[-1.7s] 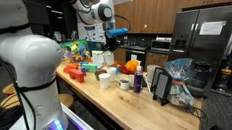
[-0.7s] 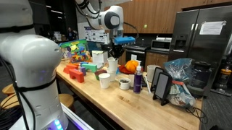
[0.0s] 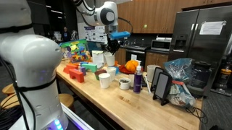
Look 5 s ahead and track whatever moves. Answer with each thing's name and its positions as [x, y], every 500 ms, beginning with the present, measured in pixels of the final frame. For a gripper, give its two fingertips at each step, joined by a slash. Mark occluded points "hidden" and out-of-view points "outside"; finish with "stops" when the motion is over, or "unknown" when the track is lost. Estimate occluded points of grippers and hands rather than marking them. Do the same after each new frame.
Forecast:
white paper cup: [110, 59] [109, 59] [109, 59] [108, 59] [109, 61] [111, 68] [113, 75] [110, 71] [107, 63] [104, 56] [102, 58]
gripper: [114, 57]/[114, 57] [112, 55]/[112, 55] [113, 56]/[112, 56] [112, 57]/[112, 57] [113, 58]/[112, 58] [115, 66]/[115, 66] [117, 73]/[117, 73] [117, 77]/[117, 77] [109, 57]/[109, 57] [107, 53]/[107, 53] [105, 54]/[105, 54]

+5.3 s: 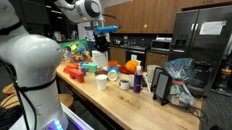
white paper cup: [100, 60] [99, 65] [99, 66] [99, 67] [100, 68] [100, 70] [100, 71] [99, 72] [100, 75] [100, 78] [100, 81]
gripper: [105, 57]/[104, 57] [104, 62]/[103, 62] [103, 64]/[103, 64] [104, 64]/[103, 64] [104, 66]/[104, 66] [105, 67]/[104, 67] [104, 68]/[104, 68] [104, 69]/[104, 69] [105, 71]/[101, 72] [108, 67]/[100, 70] [112, 61]/[103, 65]

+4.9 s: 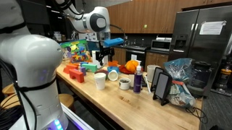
gripper: [111, 62]/[102, 66] [114, 61]/[106, 65] [115, 65]/[107, 68] [115, 65]/[106, 68] [115, 66]/[107, 69] [118, 67]/[110, 71] [118, 68]/[110, 73] stops

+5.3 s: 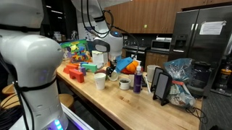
white paper cup: [113, 75] [113, 75] [112, 75] [113, 74] [113, 73] [114, 71] [115, 70] [116, 71] [116, 70] [116, 68] [116, 65]
gripper: [118, 70]/[110, 76] [117, 73]/[112, 77] [116, 74]/[114, 75] [116, 73]/[116, 74] [117, 73]/[116, 73] [118, 69]/[118, 70] [119, 67]/[119, 68] [120, 68]/[120, 68] [120, 68]/[119, 68] [118, 66]/[118, 67] [117, 65]/[117, 66]

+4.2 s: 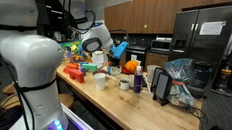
white paper cup: [116, 70] [116, 67] [116, 64] [117, 62] [117, 61] [117, 60] [116, 54] [110, 36] [105, 30] [104, 34] [105, 41]
gripper: [119, 67]/[119, 68] [118, 66]/[117, 67] [119, 63]/[119, 63] [119, 58]/[119, 59] [117, 59]/[117, 60] [119, 56]/[119, 57] [121, 53]/[121, 53] [114, 32]/[114, 32] [109, 21]/[109, 22] [108, 27]/[108, 28] [109, 35]/[109, 35]

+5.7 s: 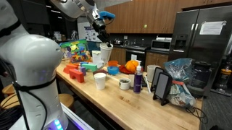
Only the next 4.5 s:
white paper cup: [106, 52] [104, 59] [102, 64] [102, 66] [101, 66] [101, 66] [101, 67] [101, 69] stops
gripper: [111, 46]/[111, 47] [109, 54]/[109, 54] [108, 60]/[108, 60] [107, 62]/[107, 62] [106, 61]/[106, 61] [106, 60]/[106, 61] [106, 62]/[106, 62] [106, 64]/[106, 64] stops

